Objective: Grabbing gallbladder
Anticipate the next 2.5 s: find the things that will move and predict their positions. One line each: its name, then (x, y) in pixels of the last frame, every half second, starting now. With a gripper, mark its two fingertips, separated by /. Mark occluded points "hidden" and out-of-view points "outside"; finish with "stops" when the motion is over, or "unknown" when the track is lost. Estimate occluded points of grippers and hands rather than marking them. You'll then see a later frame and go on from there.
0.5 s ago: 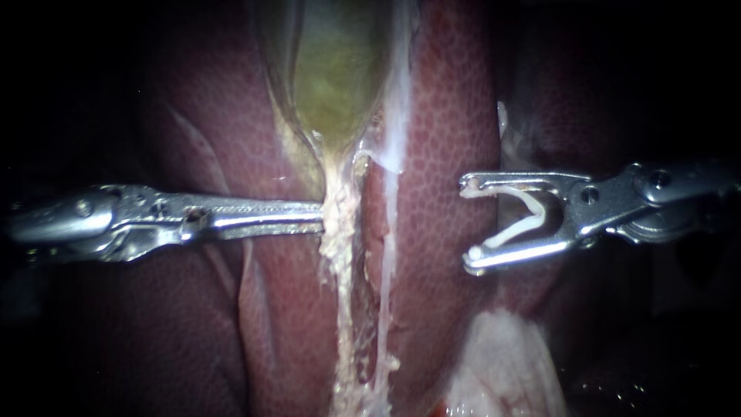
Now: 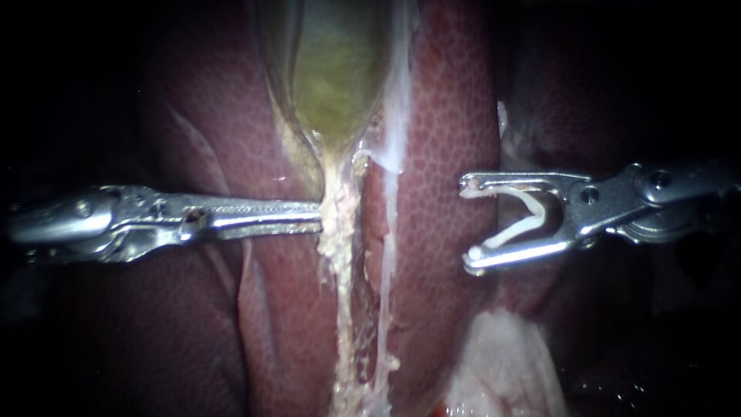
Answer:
left gripper: (336, 212)/(336, 222) (329, 201)/(332, 237) (321, 190)/(328, 252) (325, 185)/(337, 263) (346, 212)/(350, 225) (332, 213)/(336, 227)

